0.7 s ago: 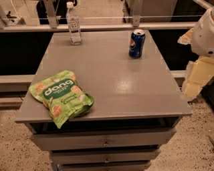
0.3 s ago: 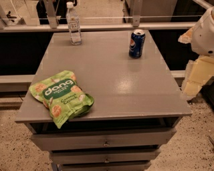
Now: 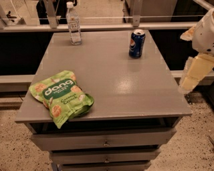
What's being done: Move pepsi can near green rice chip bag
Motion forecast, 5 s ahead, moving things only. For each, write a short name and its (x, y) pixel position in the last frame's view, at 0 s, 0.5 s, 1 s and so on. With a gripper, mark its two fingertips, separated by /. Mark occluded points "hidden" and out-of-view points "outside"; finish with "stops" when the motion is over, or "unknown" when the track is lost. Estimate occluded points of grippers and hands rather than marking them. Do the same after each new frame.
blue pepsi can: (137, 44) (137, 44) (137, 44) (137, 44) (137, 44) (137, 44) (136, 44) (134, 44) (132, 44) (128, 46) (112, 54)
robot gripper: (183, 92)/(181, 37) (172, 75)/(180, 30) (160, 62)/(178, 25) (148, 57)/(167, 27) (138, 54)/(157, 30) (131, 52)/(147, 33) (129, 47)/(137, 35) (128, 47)/(135, 36) (126, 46)/(133, 37) (122, 49)/(129, 39) (106, 58)/(113, 46)

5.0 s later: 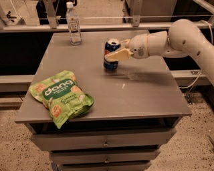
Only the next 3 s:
blue pepsi can: (112, 54) (99, 62) (93, 67) (90, 71) stops
robot gripper: (106, 58)/(113, 46) (93, 66)/(100, 52) (87, 72)/(93, 57) (84, 77)/(89, 61) (84, 82)/(90, 59) (91, 82)/(98, 52) (108, 72)/(118, 38)

